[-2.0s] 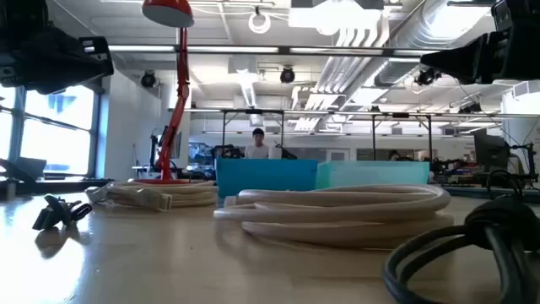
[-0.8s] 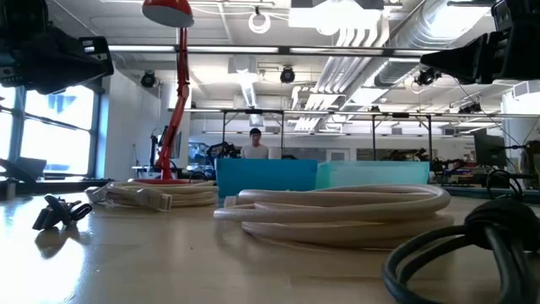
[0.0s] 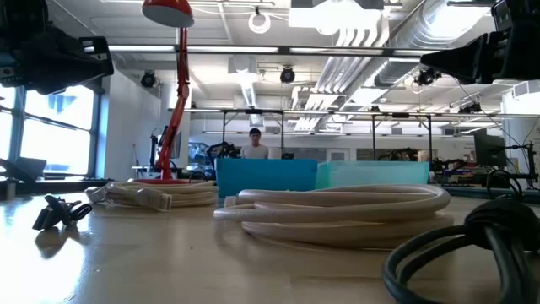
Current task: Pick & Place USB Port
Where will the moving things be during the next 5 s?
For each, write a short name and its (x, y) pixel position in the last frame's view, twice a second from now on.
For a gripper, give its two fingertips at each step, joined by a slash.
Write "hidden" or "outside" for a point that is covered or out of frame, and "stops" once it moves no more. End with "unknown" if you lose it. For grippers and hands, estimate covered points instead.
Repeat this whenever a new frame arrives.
robot's left gripper: (98, 74)/(98, 74) (98, 74)/(98, 74) (105, 77)/(105, 77) (112, 71)/(112, 71) (129, 76)/(129, 76) (137, 86)/(137, 86) stops
robot's right gripper: (420, 60)/(420, 60) (420, 60)/(420, 60) (420, 60)/(420, 60) (420, 59)/(420, 59) (422, 49)/(422, 49) outside (427, 27)/(427, 27) (452, 74)/(450, 73) (480, 138)/(472, 134) (507, 171)/(496, 165) (489, 171)/(491, 164)

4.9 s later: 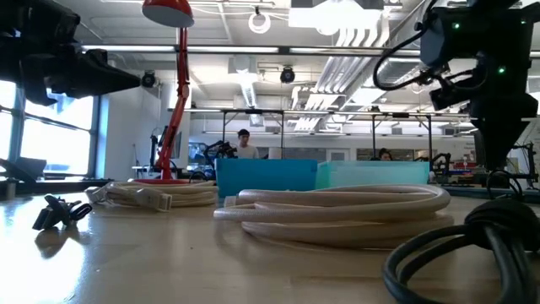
thin black USB cable: (505, 188) (505, 188) (505, 188) (505, 188) (508, 189) (510, 191) (494, 187) (471, 177) (415, 122) (409, 113) (393, 84)
robot's left gripper: (138, 85)/(137, 86) (137, 86)/(137, 87) (137, 86)/(136, 87) (136, 86)/(135, 86) (136, 86)/(135, 86) (136, 86)/(135, 86) (136, 86)/(135, 87) (133, 81)/(132, 81) (120, 4)/(118, 3) outside (136, 3)/outside
robot's right gripper: (490, 171)/(489, 164) (494, 172)/(500, 167) (496, 172)/(503, 168) (495, 172)/(504, 168) (489, 172)/(498, 168) (504, 206)/(511, 202) (499, 203)/(499, 203) (454, 173)/(454, 173) (401, 100)/(401, 100) (402, 102)/(402, 102) (387, 61)/(387, 61)

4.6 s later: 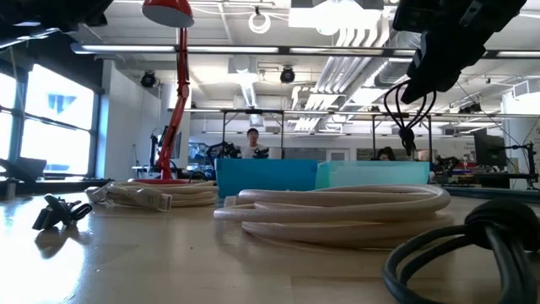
thin black USB cable: (409, 113) (391, 80) (372, 47) (354, 13) (339, 4) (331, 2) (328, 3) (322, 3) (323, 3) (324, 3) (325, 9)
robot's left gripper: outside (137, 0)/outside outside outside outside outside outside outside outside outside outside
robot's right gripper: (403, 101)/(403, 101) (382, 39)/(382, 39) outside outside outside outside outside outside outside outside outside

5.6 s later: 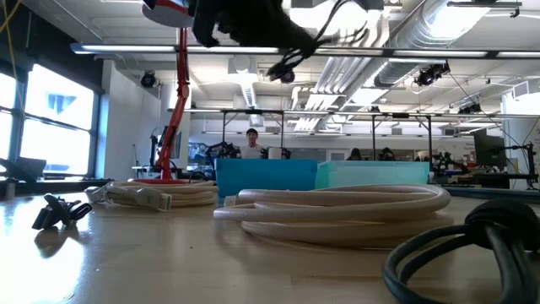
thin black USB cable: (319, 41) (276, 85) (270, 125) (273, 141) hidden hidden hidden hidden hidden hidden hidden
coiled white cable: hidden hidden hidden hidden hidden hidden hidden hidden hidden (525, 156) (453, 55)
robot's left gripper: (310, 45)/(310, 45) (269, 90)/(269, 90) (259, 130)/(259, 130) (271, 152)/(270, 154) (269, 148)/(266, 156) (254, 102)/(239, 102) (246, 89)/(227, 93) (247, 88)/(229, 92) (250, 86)/(234, 89) (252, 85)/(236, 91) (299, 39)/(279, 55)
robot's right gripper: outside outside outside outside outside/(378, 4) (435, 14)/(419, 35) outside outside outside outside outside

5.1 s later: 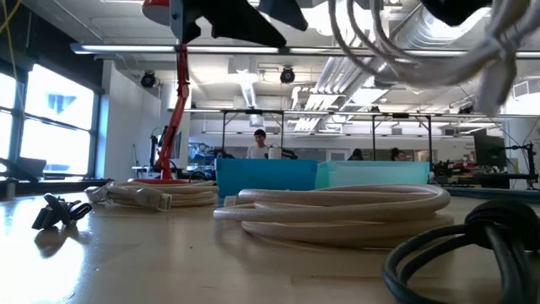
coiled white cable: (435, 30) (406, 19) (394, 17) (394, 15) (397, 14) (402, 17) (403, 19) (398, 22) (386, 33) (342, 49) (295, 53)
robot's left gripper: (305, 29)/(284, 45) (310, 13)/(289, 22) outside outside outside outside outside outside outside (332, 16)/(331, 19) (292, 28)/(291, 31)

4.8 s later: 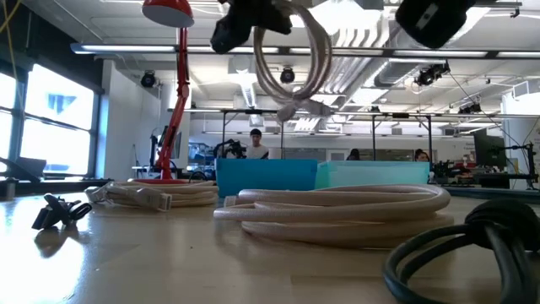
coiled white cable: (293, 56) (300, 48) (325, 25) (348, 5) (340, 12) (339, 13) (340, 15) (341, 21) (345, 31) (354, 55) (359, 67)
robot's left gripper: (290, 23)/(289, 26) (294, 17)/(293, 20) outside outside outside outside outside outside outside outside/(269, 6) outside
robot's right gripper: outside outside outside outside outside outside outside outside outside (349, 12)/(348, 13) (344, 55)/(344, 55)

